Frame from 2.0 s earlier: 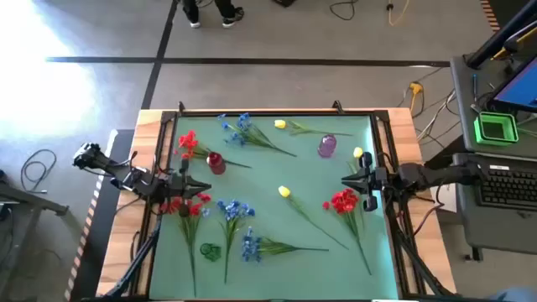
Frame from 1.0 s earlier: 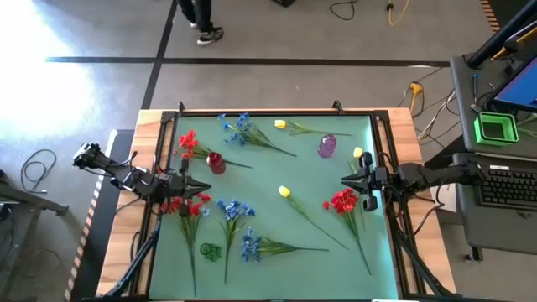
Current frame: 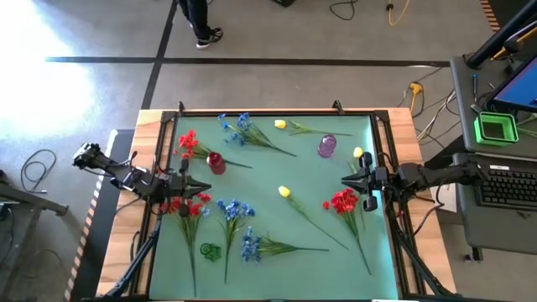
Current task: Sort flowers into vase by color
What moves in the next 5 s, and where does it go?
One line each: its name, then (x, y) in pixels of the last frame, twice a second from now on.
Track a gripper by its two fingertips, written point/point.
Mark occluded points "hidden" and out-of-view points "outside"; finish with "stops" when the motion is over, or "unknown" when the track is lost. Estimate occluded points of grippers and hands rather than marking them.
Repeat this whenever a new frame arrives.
robot's left gripper: (211, 186)/(211, 186) (211, 186)/(211, 186) (193, 166)/(193, 166) (190, 158)/(190, 158) (215, 160)/(215, 160) (225, 181)/(225, 181) (230, 185)/(230, 185) (232, 185)/(232, 185) (235, 196)/(235, 196) (232, 200)/(232, 200) (232, 200)/(232, 200)
robot's right gripper: (338, 184)/(338, 183) (339, 183)/(338, 182) (339, 183)/(338, 181) (339, 178)/(339, 177) (324, 175)/(325, 174) (317, 184)/(317, 182) (309, 194)/(311, 189) (305, 207)/(310, 195) (304, 217)/(311, 206) (303, 218)/(310, 208) (296, 217)/(302, 209)

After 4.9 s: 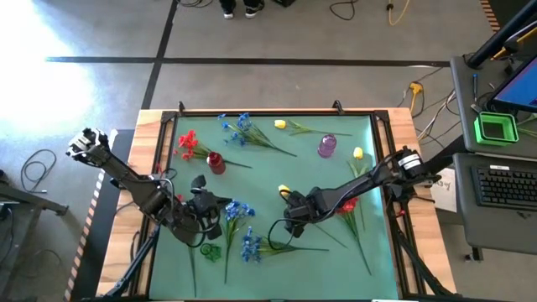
yellow tulip: (305, 213) (298, 211) (282, 189) (298, 138) (335, 110) (345, 105) (346, 106) (343, 116) (339, 120) stops
robot's left gripper: (232, 200)/(232, 200) (235, 202)/(235, 202) (237, 203)/(237, 203) (239, 204)/(239, 204) (239, 202)/(239, 202) (238, 198)/(238, 198) (238, 197)/(238, 197) (238, 197)/(238, 197) (238, 197)/(238, 197) (228, 203)/(228, 203) (217, 212)/(217, 212)
robot's right gripper: (296, 217)/(303, 209) (297, 214)/(298, 213) (284, 196)/(284, 196) (289, 139)/(289, 139) (334, 108)/(335, 108) (343, 103)/(343, 103) (344, 106)/(344, 106) (342, 113)/(345, 112) (330, 119)/(339, 116) (328, 122)/(342, 117) (328, 131)/(342, 126)

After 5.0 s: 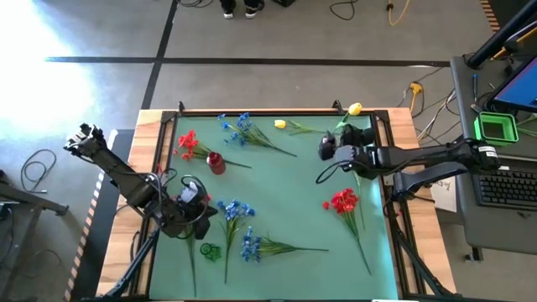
robot's left gripper: (217, 212)/(217, 212) (218, 211)/(218, 211) (227, 216)/(227, 216) (211, 235)/(211, 235) (185, 235)/(185, 235) (180, 237)/(191, 240) (183, 239)/(197, 243) (180, 232)/(194, 235) (178, 236)/(192, 241) (174, 225)/(189, 228) (178, 226)/(192, 228)
robot's right gripper: (328, 131)/(342, 126) (322, 146)/(333, 141) (317, 173)/(326, 167) (313, 183)/(320, 176) (308, 189)/(314, 179) (306, 196)/(311, 185) stops

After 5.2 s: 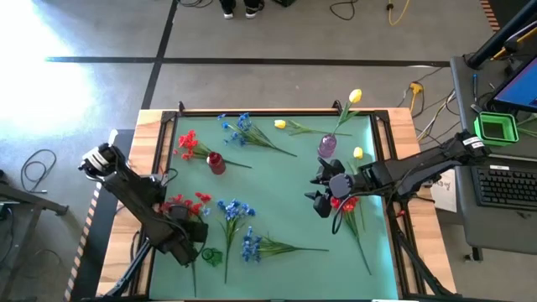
red flower bunch: (188, 231) (188, 231) (189, 231) (189, 231) (189, 230) (190, 230) (188, 219) (190, 196) (197, 193) (198, 226) (198, 268)
robot's left gripper: (178, 226)/(193, 228) (181, 229)/(195, 232) (182, 228)/(197, 230) (182, 227)/(198, 230) (185, 228)/(195, 230) (188, 228)/(191, 229) (185, 219)/(187, 219) (193, 194)/(195, 194) (205, 180)/(206, 182) (205, 219)/(205, 222) (215, 270)/(214, 274)

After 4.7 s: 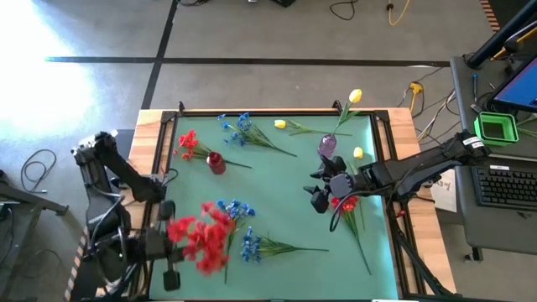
red flower bunch: (199, 241) (197, 286) (187, 253) (186, 240) (188, 239) (191, 240) (194, 240) (198, 234) (202, 230) (210, 231) (220, 232)
robot's left gripper: (210, 236)/(211, 239) (219, 278)/(219, 282) (201, 249)/(200, 253) (201, 237)/(200, 240) (204, 234)/(203, 237) (204, 231)/(200, 247) (198, 232)/(191, 252) (191, 232)/(187, 251) (177, 232)/(176, 251) (176, 224)/(177, 242) (179, 222)/(181, 241)
robot's right gripper: (304, 187)/(310, 176) (304, 185)/(311, 175) (304, 186)/(310, 175) (304, 186)/(310, 176) (304, 186)/(310, 176) (304, 187)/(310, 176) (304, 187)/(310, 177) (304, 187)/(310, 177) (304, 189)/(310, 178) (298, 222)/(301, 208) (286, 249)/(287, 234)

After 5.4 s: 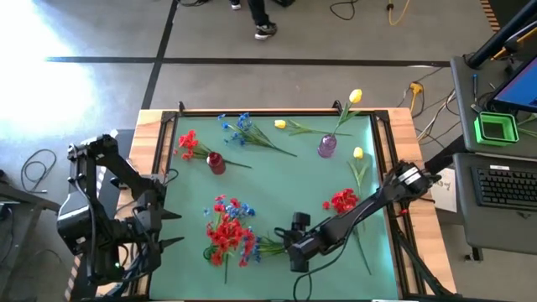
blue flower bunch: (275, 247) (273, 240) (271, 234) (263, 206) (249, 147) (237, 122) (226, 107) (230, 107) (230, 104) (230, 98) (226, 98)
robot's right gripper: (286, 252)/(288, 235) (283, 253)/(284, 243) (285, 242)/(285, 241) (272, 212)/(272, 211) (255, 157)/(255, 156) (243, 124)/(243, 124) (228, 121)/(228, 120) (229, 123)/(229, 122) (228, 119)/(228, 118) (227, 114)/(227, 113) (222, 113)/(222, 112)

